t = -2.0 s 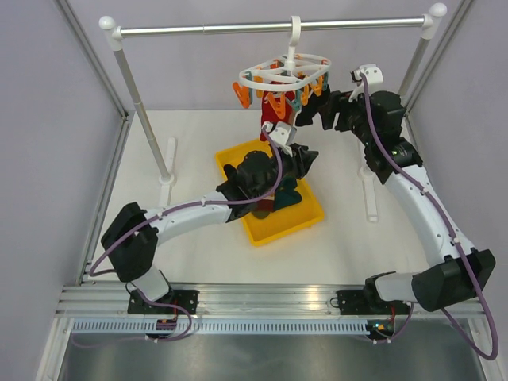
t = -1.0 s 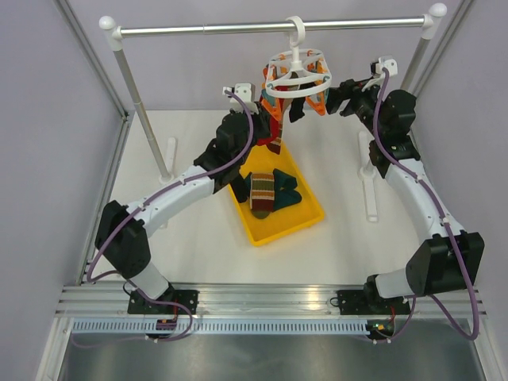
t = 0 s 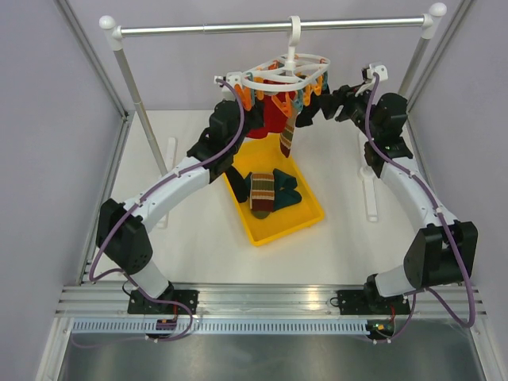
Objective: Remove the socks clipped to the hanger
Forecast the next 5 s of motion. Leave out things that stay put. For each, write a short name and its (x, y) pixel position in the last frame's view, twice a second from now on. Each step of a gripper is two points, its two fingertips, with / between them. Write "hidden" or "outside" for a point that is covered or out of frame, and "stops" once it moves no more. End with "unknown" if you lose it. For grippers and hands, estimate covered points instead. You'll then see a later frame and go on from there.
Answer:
black sock: (310, 109) (316, 110) (322, 114) (330, 121) (330, 124) (330, 123) (330, 123) (322, 123) (317, 123) stops
beige striped sock: (290, 125) (297, 124) (305, 123) (309, 125) (314, 123) (315, 123) (315, 123) (314, 123) (311, 121) (310, 121) hidden
red sock with white motif: (270, 113) (279, 115) (285, 115) (286, 112) stops
red sock: (274, 104) (283, 106) (290, 105) (293, 105) stops
robot's left gripper: (258, 103)/(263, 103) (262, 113)/(268, 112) (289, 145)/(303, 151) (303, 146)/(325, 153) (315, 134)/(338, 141) (323, 136)/(330, 138) (328, 135)/(328, 135) (318, 135)/(318, 135) (311, 138)/(311, 138) stops
robot's right gripper: (318, 96)/(333, 92) (325, 95)/(327, 95) (335, 96)/(335, 96) (341, 105)/(341, 105) (339, 111)/(339, 111) (337, 112)/(337, 112) (337, 113)/(339, 113) (333, 112)/(348, 110) (331, 106)/(347, 103) (334, 98)/(349, 93) (329, 99)/(343, 93)

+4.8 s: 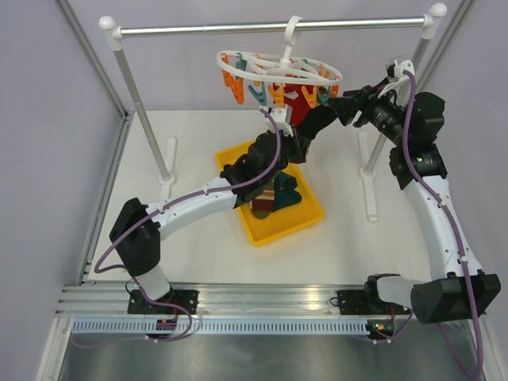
white round clip hanger: (279, 71) (279, 71) (279, 71) (278, 71) (278, 71) (282, 73) (286, 75) (289, 76) (291, 76) (295, 75) (296, 74)
black sock: (315, 125) (315, 126) (316, 126) (310, 130) (303, 133) (282, 147) (261, 161) (259, 163) (259, 164) (264, 164) (264, 164)
beige striped sock: hidden hidden hidden hidden (311, 125) (317, 133) (322, 141) (326, 143) (330, 144) (336, 147) (335, 147)
red sock with white motif: (287, 110) (287, 110) (287, 111) (287, 112) (287, 113) (292, 118) (296, 124) (299, 124) (302, 124) (307, 124) (308, 124)
red sock: (296, 105) (295, 105) (295, 106) (296, 107) (298, 109) (306, 117) (315, 125) (317, 126) (320, 127) (323, 124) (323, 123)
robot's left gripper: (309, 138)/(309, 138) (308, 140)/(308, 140) (308, 142)/(308, 142) (309, 143)/(309, 143) (300, 151)/(300, 151) (277, 159)/(277, 159) (267, 162)/(273, 161) (271, 158)/(284, 159) (303, 165)/(316, 171) (324, 155)/(338, 161) (325, 156)/(337, 160)
robot's right gripper: (330, 99)/(344, 93) (326, 97)/(339, 91) (323, 89)/(333, 85) (324, 91)/(329, 88) (327, 90)/(331, 88) (334, 93)/(339, 91) (341, 96)/(346, 94) (344, 100)/(349, 97) (341, 105)/(346, 102) (343, 109)/(348, 106) (343, 110)/(348, 108)

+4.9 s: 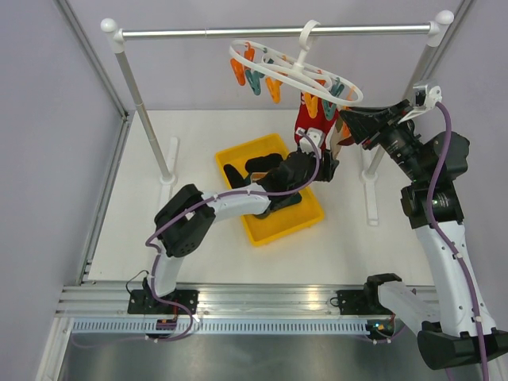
beige striped sock: (336, 147) (334, 150) (331, 153) (322, 156) (311, 156) (303, 154) (304, 156) (311, 156) (314, 156) (313, 157) (312, 161)
red sock: (323, 124) (320, 118) (317, 116) (315, 116) (315, 120) (315, 123) (312, 121) stops
robot's left gripper: (323, 156)/(338, 161) (330, 160)/(330, 160) (331, 167)/(331, 167) (320, 173)/(320, 173) (308, 173)/(308, 173) (301, 172)/(301, 172) (301, 175)/(301, 175) (308, 176)/(308, 176) (313, 172)/(313, 172) (311, 173)/(311, 173) (310, 180)/(310, 180)
robot's right gripper: (343, 110)/(348, 108) (343, 109)/(351, 106) (345, 113)/(364, 111) (358, 116)/(379, 119) (352, 116)/(373, 117) (337, 113)/(354, 108) (339, 111)/(342, 109) (344, 113)/(345, 112) (350, 108)/(356, 106) (358, 109)/(364, 108) (346, 104)/(351, 101)

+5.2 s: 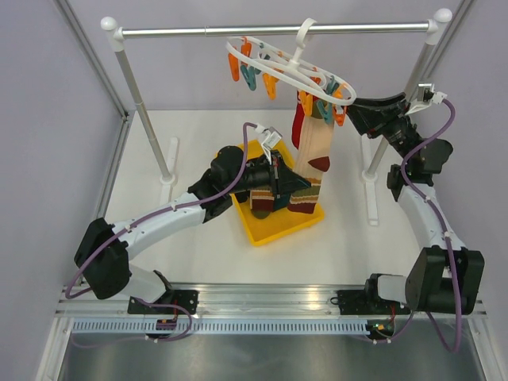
white round clip hanger: (291, 74) (291, 74) (291, 74) (292, 74) (296, 74) (297, 72) (299, 72) (299, 72) (300, 72) (301, 71) (304, 71)
beige striped sock: (312, 163) (312, 165) (311, 167) (306, 170) (283, 179) (273, 190) (281, 193) (282, 188) stops
red sock with white motif: (302, 123) (302, 124) (303, 124) (306, 125) (318, 128) (308, 133) (320, 137) (315, 138) (322, 141) (320, 144) (315, 151)
red sock: (312, 118) (312, 118) (317, 119) (323, 121) (328, 130) (321, 132) (328, 133) (324, 129) (328, 132) (326, 132) (321, 127)
robot's left gripper: (310, 183)/(310, 183) (310, 186)/(310, 186) (311, 187)/(311, 187) (311, 187)/(311, 187) (292, 180)/(292, 180) (272, 168)/(286, 169) (286, 162)/(301, 169) (308, 149)/(323, 158) (323, 148)/(329, 152) (324, 151)/(324, 151) (317, 154)/(317, 154)
robot's right gripper: (344, 104)/(348, 99) (334, 106)/(337, 100) (329, 100)/(332, 94) (332, 95)/(333, 92) (331, 102)/(334, 99) (326, 116)/(330, 113) (327, 116)/(331, 113) (327, 116)/(331, 113) (327, 116)/(332, 113) (331, 114)/(335, 112) (334, 118)/(351, 113)

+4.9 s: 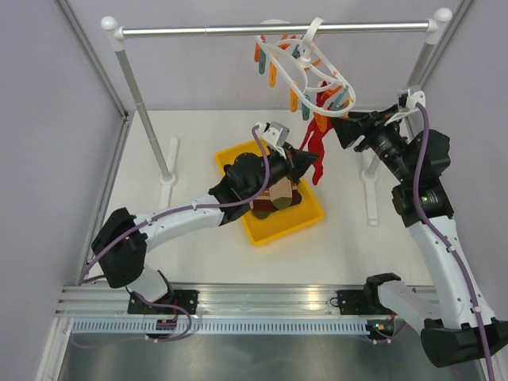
red sock with white motif: (315, 150) (312, 154) (300, 153) (301, 155) (311, 153) (318, 149) (327, 148) (333, 148) (327, 145) (310, 144) (300, 151)
red sock: (321, 126) (324, 129) (314, 123) (316, 125) (317, 128) (323, 126) (329, 127) (333, 128) (332, 128) (322, 126) (318, 126)
robot's left gripper: (317, 154)/(317, 154) (309, 155)/(309, 155) (297, 151)/(297, 151) (298, 154)/(298, 154) (310, 158)/(310, 158) (319, 151)/(319, 151) (331, 154)/(331, 154) (336, 153)/(336, 153) (326, 152)/(326, 152) (315, 153)/(315, 153) (299, 154)/(299, 154)
robot's right gripper: (332, 117)/(348, 113) (335, 131)/(354, 124) (331, 134)/(346, 129) (339, 115)/(355, 113) (338, 105)/(353, 103) (342, 108)/(358, 105) (339, 110)/(354, 107) (334, 106)/(349, 105) (343, 99)/(353, 99) (338, 102)/(351, 100) (334, 112)/(344, 104)

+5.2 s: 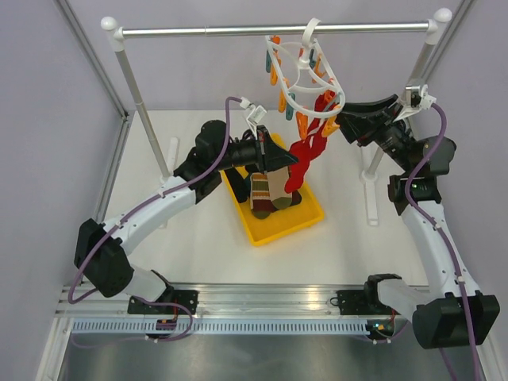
white round clip hanger: (305, 75) (303, 72) (302, 68) (300, 67) (299, 67) stops
red sock with white motif: (300, 157) (294, 159) (288, 161) (282, 163) (280, 164) (279, 166) (279, 166) (279, 166) (279, 167) (279, 168) (275, 188)
red sock: (320, 128) (318, 127) (316, 127) (310, 131) (308, 132) (308, 133) (306, 135) (305, 132) (303, 130) (303, 141) (299, 135)
robot's left gripper: (298, 159)/(298, 159) (298, 163)/(298, 163) (293, 167)/(293, 167) (276, 167)/(276, 167) (276, 167)/(276, 167) (276, 170)/(276, 170) (276, 172)/(276, 172) stops
robot's right gripper: (331, 110)/(337, 104) (299, 116)/(302, 111) (286, 122)/(293, 114) (293, 129)/(305, 116) (306, 128)/(315, 117) (301, 132)/(307, 118) (290, 128)/(296, 112) (290, 124)/(298, 106) (287, 119)/(295, 100) (289, 113)/(291, 105) (288, 108)/(289, 106)

